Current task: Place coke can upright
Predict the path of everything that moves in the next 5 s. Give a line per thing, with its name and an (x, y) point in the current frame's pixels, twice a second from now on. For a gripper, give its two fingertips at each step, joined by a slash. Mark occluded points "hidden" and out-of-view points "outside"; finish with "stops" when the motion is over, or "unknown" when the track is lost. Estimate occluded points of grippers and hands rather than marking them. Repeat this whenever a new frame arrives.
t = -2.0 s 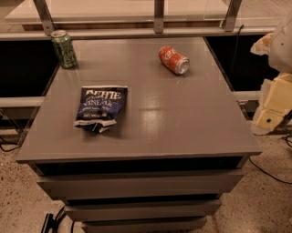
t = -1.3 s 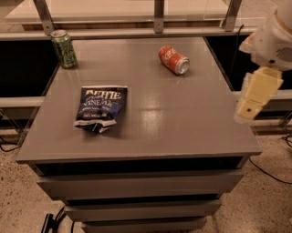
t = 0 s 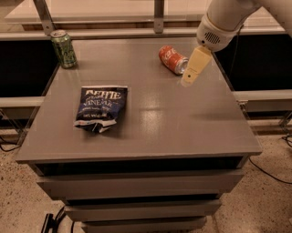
robot gripper: (185, 84)/(201, 35) (176, 81)/(194, 34) (167, 75)/(189, 32) (161, 68)/(186, 29) (156, 63)/(183, 29) (154, 63)/(182, 30) (153, 63)/(182, 32) (155, 62)/(184, 33) (151, 65)/(182, 37) (150, 66)/(181, 39) (149, 66)/(182, 40)

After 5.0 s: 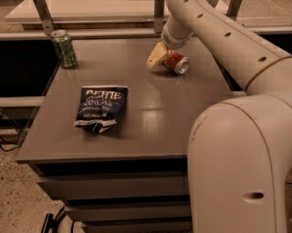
red coke can: (174, 60) (174, 60) (174, 60) (174, 60) (174, 60) (174, 60) (174, 60) (174, 60) (175, 59) (178, 58) (182, 56)
robot gripper: (149, 66)/(182, 40) (150, 66)/(184, 41) (150, 67)/(184, 42) (149, 67)/(184, 44) (149, 67)/(184, 44) (149, 67)/(184, 44) (149, 66)/(184, 44) (155, 65)/(181, 48) (159, 62)/(179, 49) (161, 60)/(180, 47) (164, 56)/(182, 44)

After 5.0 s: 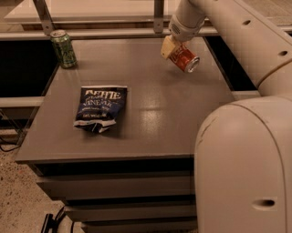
red coke can: (182, 56) (190, 57) (198, 61) (196, 67) (192, 70) (187, 70) (184, 70) (182, 68) (180, 66) (183, 67) (185, 68)
robot gripper: (164, 56)/(182, 44) (170, 56)/(187, 43) (177, 58)/(192, 44) (177, 62)/(188, 48) (174, 62)/(182, 50) (170, 61)/(179, 49) (168, 61)/(178, 49) (168, 60)/(177, 48) (168, 59)/(176, 46) (171, 61)/(178, 47) (173, 63)/(181, 48)

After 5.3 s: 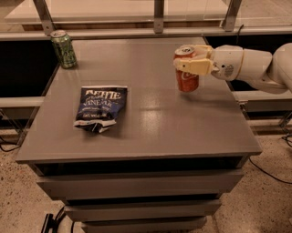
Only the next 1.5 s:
red coke can: (187, 69) (189, 72) (192, 76) (193, 78)
robot gripper: (175, 64)/(182, 49) (181, 72)/(190, 51) (186, 80)/(197, 52) (190, 85)/(201, 54)

